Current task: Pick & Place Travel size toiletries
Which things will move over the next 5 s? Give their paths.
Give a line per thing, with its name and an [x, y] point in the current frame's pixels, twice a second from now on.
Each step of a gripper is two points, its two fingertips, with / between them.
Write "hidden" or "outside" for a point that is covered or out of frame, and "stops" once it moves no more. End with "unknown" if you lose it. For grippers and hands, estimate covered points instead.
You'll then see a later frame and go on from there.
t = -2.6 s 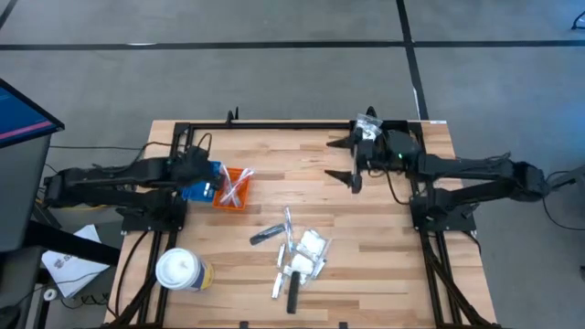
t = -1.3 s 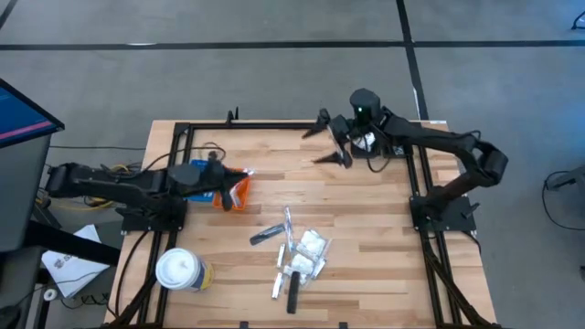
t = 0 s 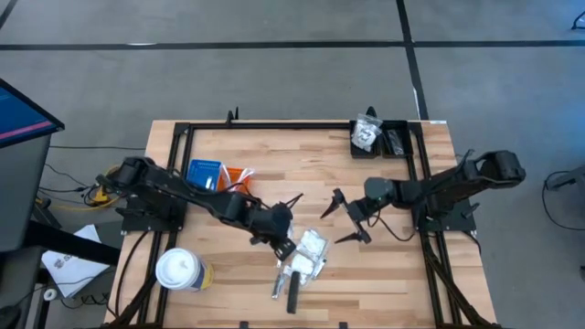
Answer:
robot's left gripper: [287, 241]/[287, 241] [277, 245]/[277, 245] [286, 219]/[286, 219] [276, 160]/[276, 160] [270, 136]/[270, 136] [269, 135]/[269, 135] [272, 145]/[272, 146] [282, 193]/[282, 193] [274, 241]/[274, 241] [283, 249]/[287, 252] [286, 243]/[290, 246]
robot's right gripper: [333, 242]/[320, 218] [333, 244]/[320, 221] [331, 239]/[319, 215] [326, 188]/[324, 163] [321, 155]/[325, 132] [314, 155]/[316, 131] [317, 152]/[317, 127] [341, 171]/[330, 145] [347, 194]/[335, 167] [347, 188]/[336, 161] [345, 174]/[338, 146]

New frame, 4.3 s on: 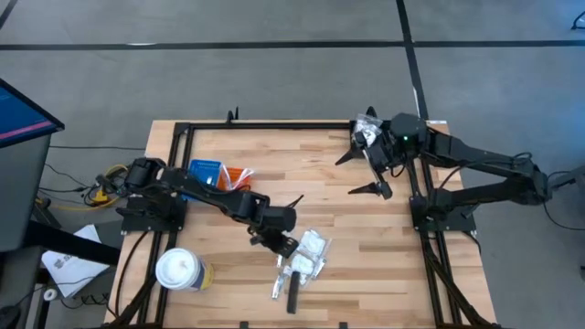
silver nail clipper: [281, 256] [281, 256] [281, 256] [281, 256] [281, 256] hidden [270, 251] stops
robot's left gripper: [281, 252]/[283, 253] [285, 244]/[290, 247] [291, 250]/[295, 254] [294, 249]/[294, 249] [286, 256]/[286, 256] [279, 256]/[279, 256] [278, 248]/[278, 248] [294, 251]/[294, 251] [297, 255]/[297, 255] [300, 252]/[300, 252] [308, 238]/[308, 238]
robot's right gripper: [348, 193]/[336, 165] [346, 180]/[337, 153] [345, 172]/[338, 144] [346, 179]/[337, 152] [346, 179]/[338, 152] [346, 179]/[337, 152] [346, 177]/[337, 150] stops

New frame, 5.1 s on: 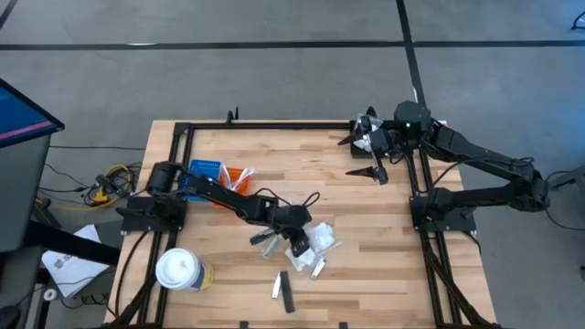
silver nail clipper: [277, 286] [277, 286] [277, 286] [277, 286] [277, 286] [277, 286] [280, 278] [283, 268] stops
black nail file: [287, 292] [287, 292] [287, 292] [287, 292] [287, 292] [287, 288] [289, 276] [292, 264] stops
robot's left gripper: [308, 240]/[308, 240] [282, 273]/[282, 273] [276, 288]/[276, 288] [281, 288]/[281, 288] [280, 280]/[280, 280] [281, 272]/[281, 272] [288, 257]/[288, 257] [287, 225]/[287, 225] [275, 228]/[275, 228] [279, 223]/[279, 223] [279, 225]/[286, 231]

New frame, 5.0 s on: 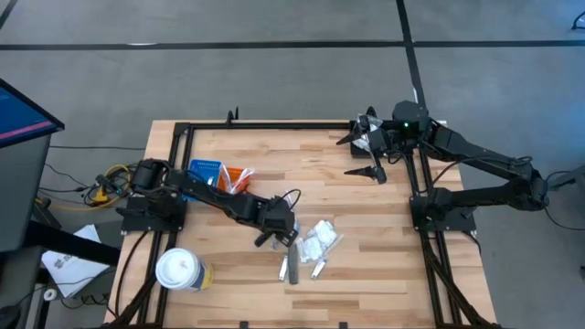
silver nail clipper: [277, 239] [277, 239] [277, 239] [277, 239] [277, 239] [275, 235] [273, 232] hidden hidden hidden [200, 187]
robot's left gripper: [279, 225]/[286, 231] [280, 229]/[287, 235] [279, 231]/[286, 237] [278, 232]/[284, 239] [279, 234]/[283, 238] [279, 234]/[282, 236] [277, 215]/[280, 218] [239, 183]/[242, 184] [206, 177]/[209, 178] [204, 179]/[207, 179] [199, 178]/[202, 179]

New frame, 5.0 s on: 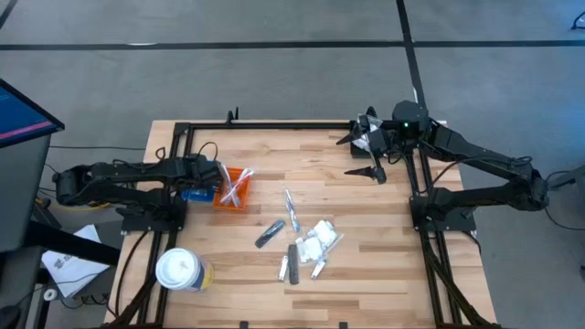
robot's left gripper: [199, 178]/[202, 179] [198, 178]/[203, 179] [197, 177]/[205, 178] [210, 168]/[217, 170] [223, 170]/[229, 172] [236, 171]/[240, 174] [254, 176]/[258, 179] [266, 197]/[269, 201] [276, 249]/[277, 253] [269, 249]/[269, 249] [266, 242]/[266, 242]
robot's right gripper: [344, 172]/[336, 145] [344, 172]/[336, 145] [344, 172]/[336, 145] [344, 172]/[336, 145] [344, 172]/[336, 145] [344, 172]/[336, 145] [344, 172]/[336, 145] [344, 172]/[336, 145] [339, 199]/[326, 176] [331, 234]/[312, 217] [326, 260]/[302, 246]

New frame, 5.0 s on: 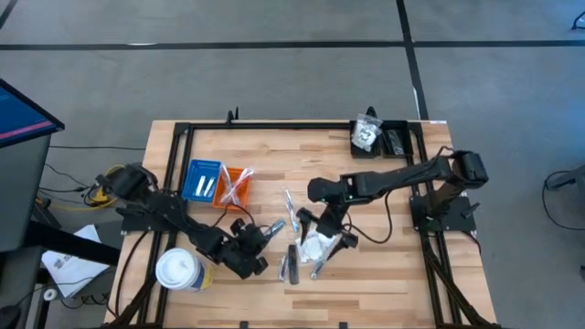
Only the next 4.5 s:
robot's left gripper: [266, 242]/[266, 242] [268, 235]/[268, 235] [268, 233]/[268, 233] [264, 233]/[264, 233] [262, 240]/[262, 240] [260, 237]/[260, 237] stops
robot's right gripper: [326, 260]/[302, 246] [338, 278]/[311, 266] [303, 258]/[284, 239] [288, 254]/[273, 234] [284, 244]/[271, 223] [284, 244]/[272, 224] [282, 241]/[272, 225] [284, 238]/[274, 222] stops

